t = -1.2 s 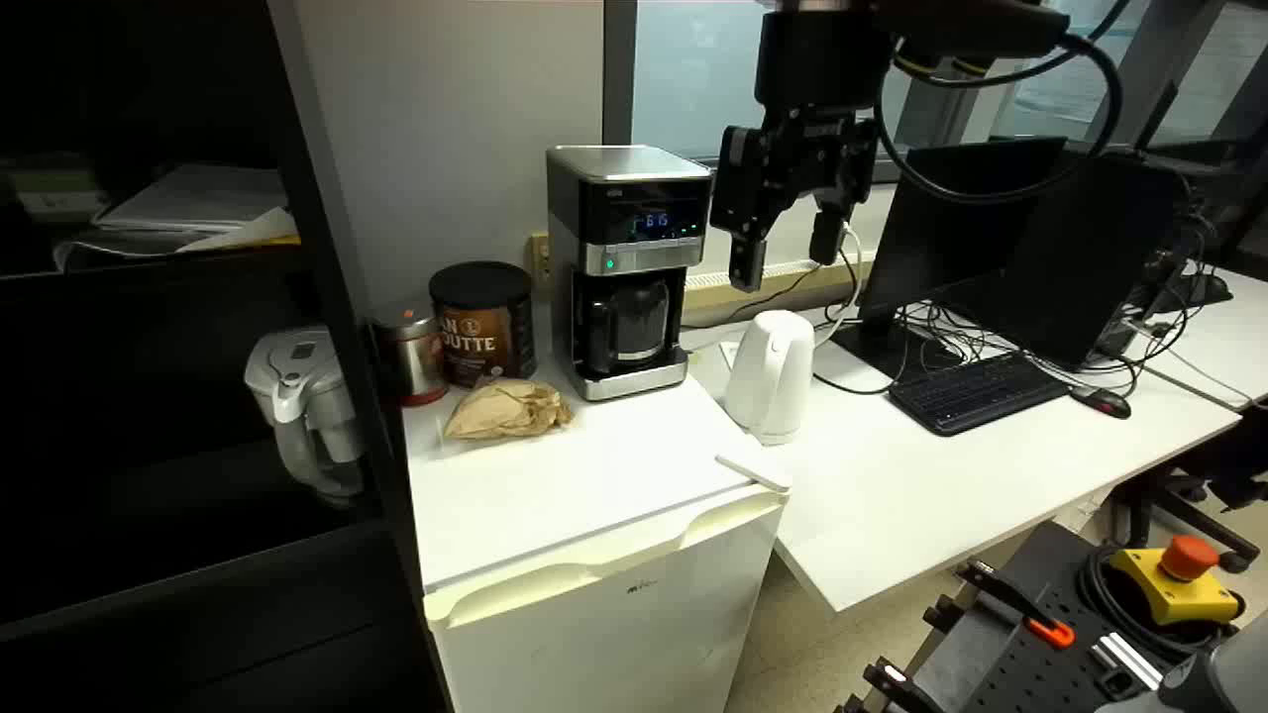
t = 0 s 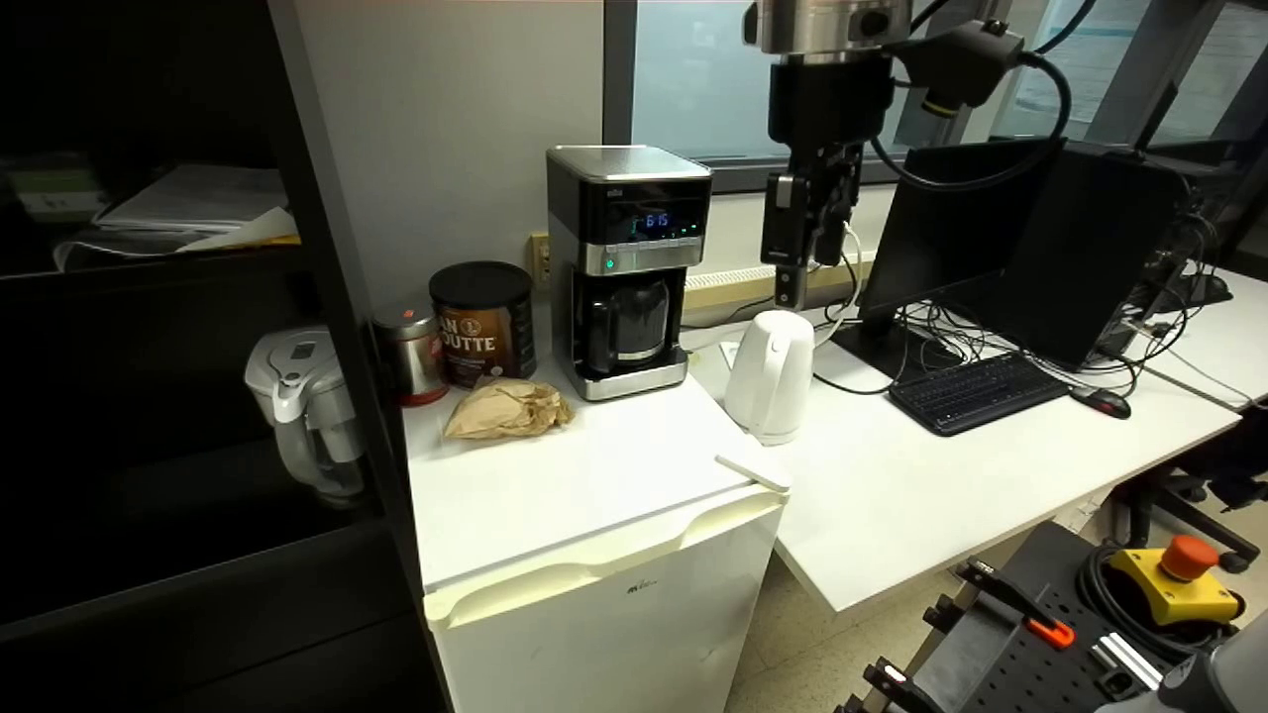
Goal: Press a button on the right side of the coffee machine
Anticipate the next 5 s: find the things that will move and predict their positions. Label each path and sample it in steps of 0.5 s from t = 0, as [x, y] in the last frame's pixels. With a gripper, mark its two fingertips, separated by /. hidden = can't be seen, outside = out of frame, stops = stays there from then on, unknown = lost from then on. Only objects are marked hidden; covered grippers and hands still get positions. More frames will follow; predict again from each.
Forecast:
gripper: [826, 262]/[789, 305] [832, 256]/[831, 305] [799, 252]/[803, 270] [746, 224]/[746, 227] [724, 208]/[724, 209] [715, 222]/[715, 224] [701, 241]/[701, 243] [690, 243]/[690, 244] [683, 246]/[683, 248] [682, 250]/[682, 252] [672, 248]/[672, 249]

